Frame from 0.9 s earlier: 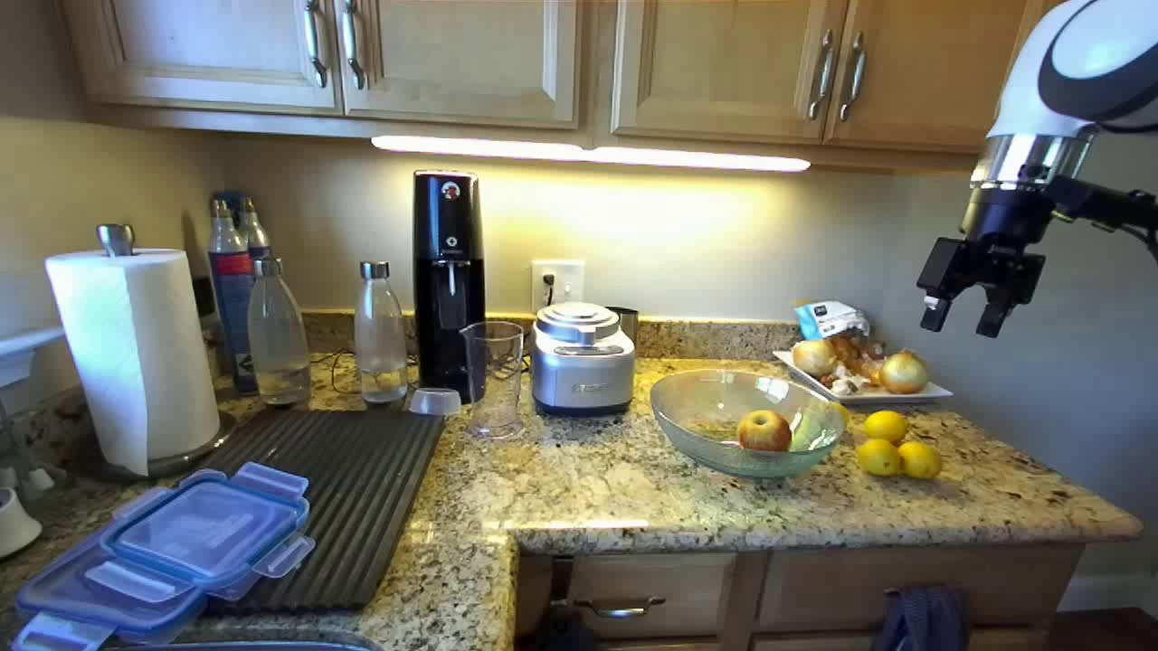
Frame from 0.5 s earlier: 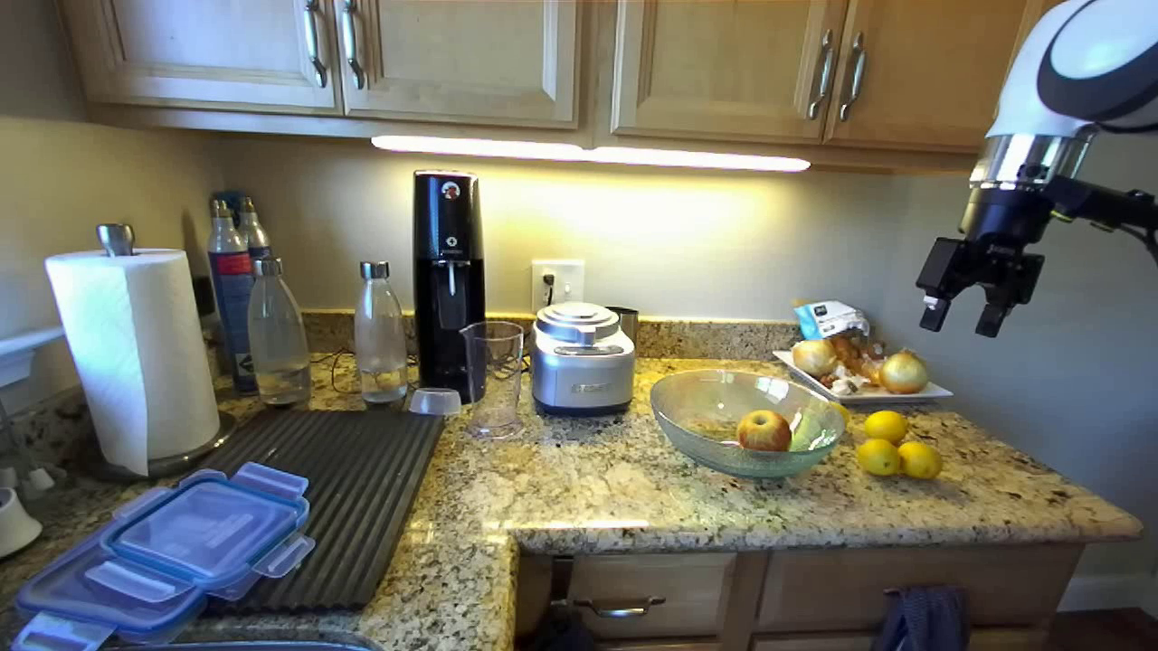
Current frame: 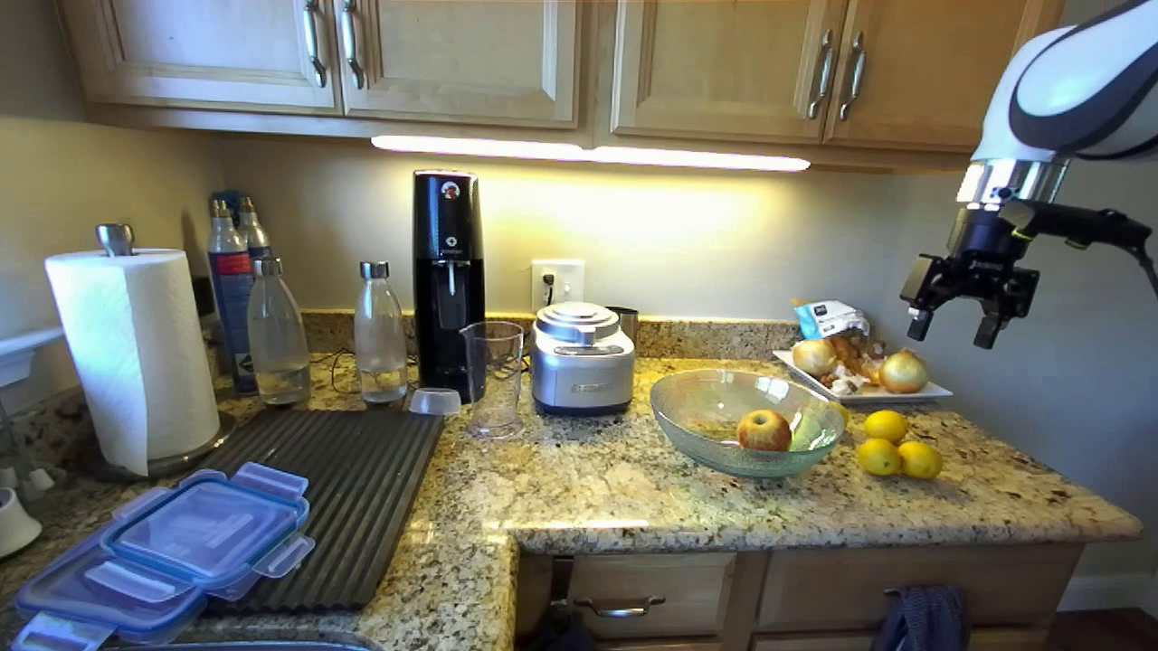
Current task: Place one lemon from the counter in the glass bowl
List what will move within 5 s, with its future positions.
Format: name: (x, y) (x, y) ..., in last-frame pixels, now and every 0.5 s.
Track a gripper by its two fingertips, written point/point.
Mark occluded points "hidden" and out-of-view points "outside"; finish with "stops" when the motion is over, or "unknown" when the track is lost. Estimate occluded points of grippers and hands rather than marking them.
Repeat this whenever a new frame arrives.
gripper: (979, 346)/(918, 339) (974, 379)/(905, 368) (970, 389)/(900, 376) (977, 414)/(909, 401) (971, 440)/(910, 420) (968, 457)/(911, 434) (962, 470)/(907, 445) (953, 477)/(907, 456) (947, 478)/(909, 459) (951, 472)/(899, 446) (948, 472)/(894, 447)

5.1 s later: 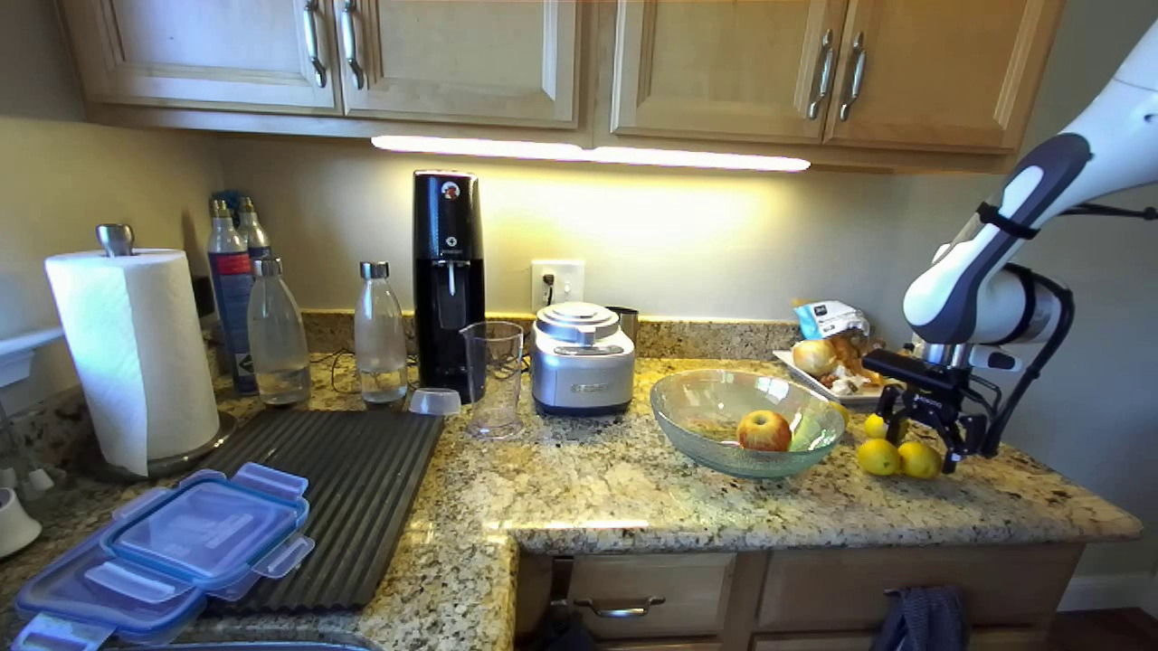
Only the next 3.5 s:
yellow lemon: (917, 459) (913, 458) (902, 427) (890, 389) (878, 351) (811, 359) (749, 384) (724, 416)
gripper: (947, 472)/(894, 447) (938, 473)/(896, 453) (932, 468)/(900, 452) (936, 420)/(903, 404) (893, 364)/(860, 349) (824, 362)/(790, 347) (764, 394)/(731, 382) (740, 414)/(703, 402)

